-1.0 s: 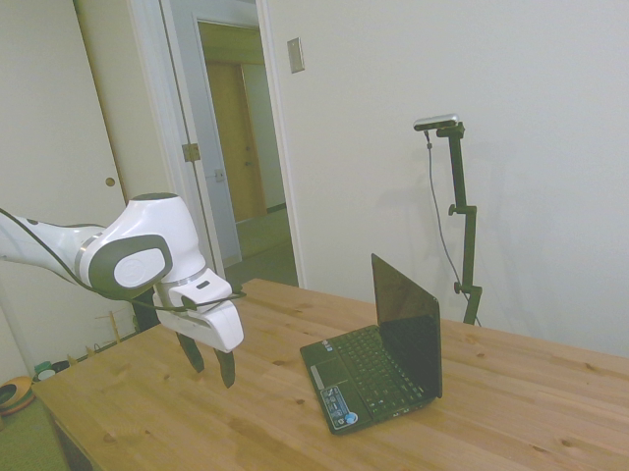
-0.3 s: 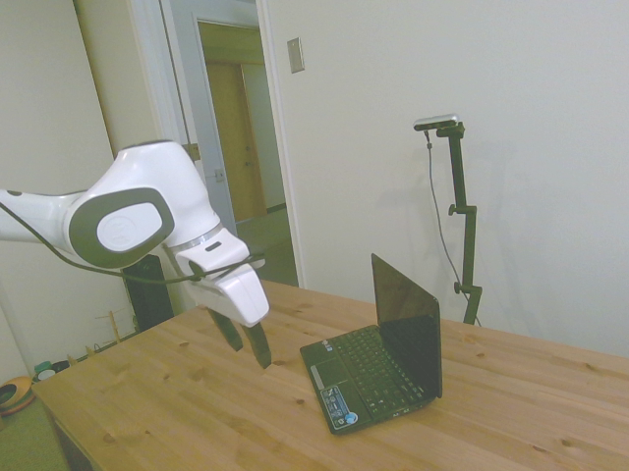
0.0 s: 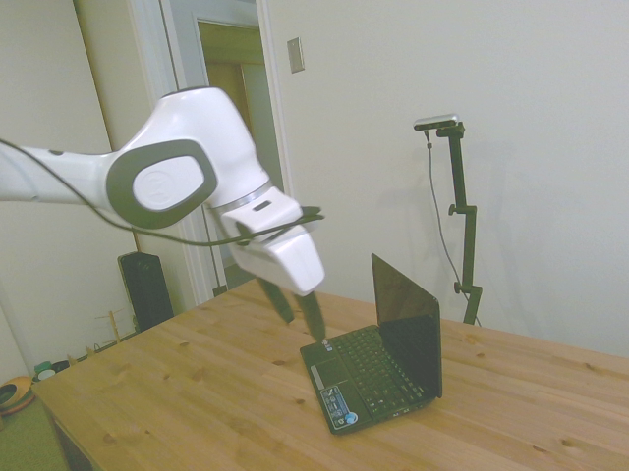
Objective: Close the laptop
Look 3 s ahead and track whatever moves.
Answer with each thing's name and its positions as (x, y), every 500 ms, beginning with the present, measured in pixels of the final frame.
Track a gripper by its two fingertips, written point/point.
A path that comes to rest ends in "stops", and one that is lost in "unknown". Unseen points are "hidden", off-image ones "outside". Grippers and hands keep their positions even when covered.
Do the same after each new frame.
black laptop: (379, 353) (379, 353) (379, 353) (379, 353) (376, 355) (371, 357) (367, 359)
gripper: (338, 329)/(308, 313) (461, 289)/(421, 276) (484, 269)/(446, 261) (468, 272)/(433, 263) (461, 280)/(438, 273) (432, 282)/(425, 280) (365, 305)/(365, 305)

